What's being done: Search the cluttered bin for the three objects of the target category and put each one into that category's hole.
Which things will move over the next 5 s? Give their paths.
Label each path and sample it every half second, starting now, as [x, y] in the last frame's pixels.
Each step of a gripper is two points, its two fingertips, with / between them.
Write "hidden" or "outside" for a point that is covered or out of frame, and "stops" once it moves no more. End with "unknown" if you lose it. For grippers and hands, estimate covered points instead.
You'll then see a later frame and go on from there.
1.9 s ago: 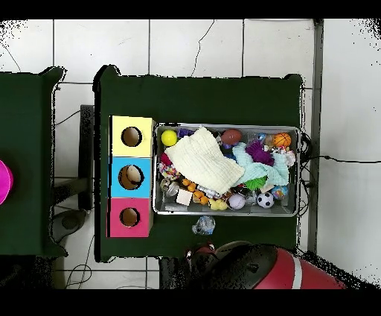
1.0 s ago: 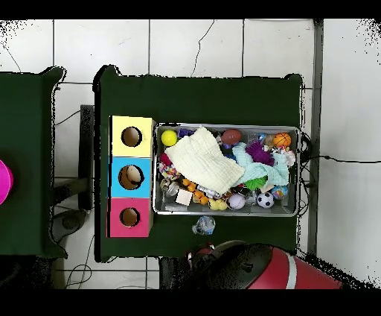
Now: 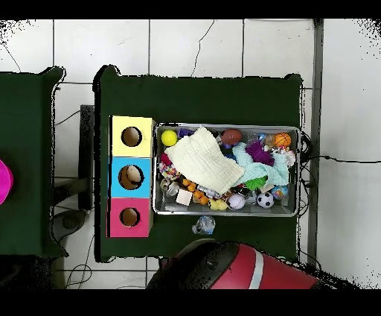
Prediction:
gripper: [201, 250]/[210, 245] [204, 249]/[213, 245] [205, 244]/[215, 240] [206, 246]/[216, 243] [203, 253]/[214, 251] [199, 256]/[209, 253] [187, 252]/[197, 249] [184, 243]/[194, 242] [183, 225]/[193, 225] [181, 222]/[191, 222] [176, 220]/[187, 219]

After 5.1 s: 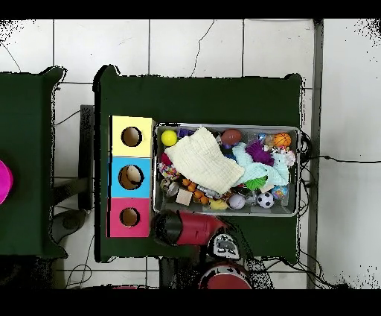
gripper: [176, 221]/[187, 220] [186, 238]/[197, 237] [189, 259]/[199, 258] [186, 267]/[196, 265] [183, 271]/[193, 269] [185, 266]/[195, 264] [188, 261]/[198, 259] [192, 256]/[201, 255] stops

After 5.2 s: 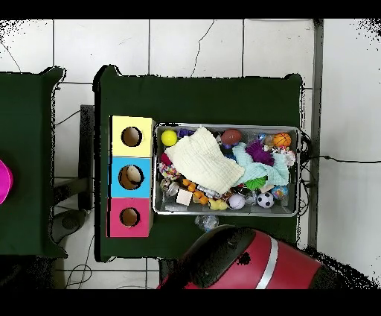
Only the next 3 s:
gripper: [194, 258]/[204, 256] [191, 258]/[202, 256] [186, 258]/[197, 256] [179, 254]/[190, 253] [177, 247]/[188, 246] [177, 241]/[188, 241] [177, 241]/[188, 241]

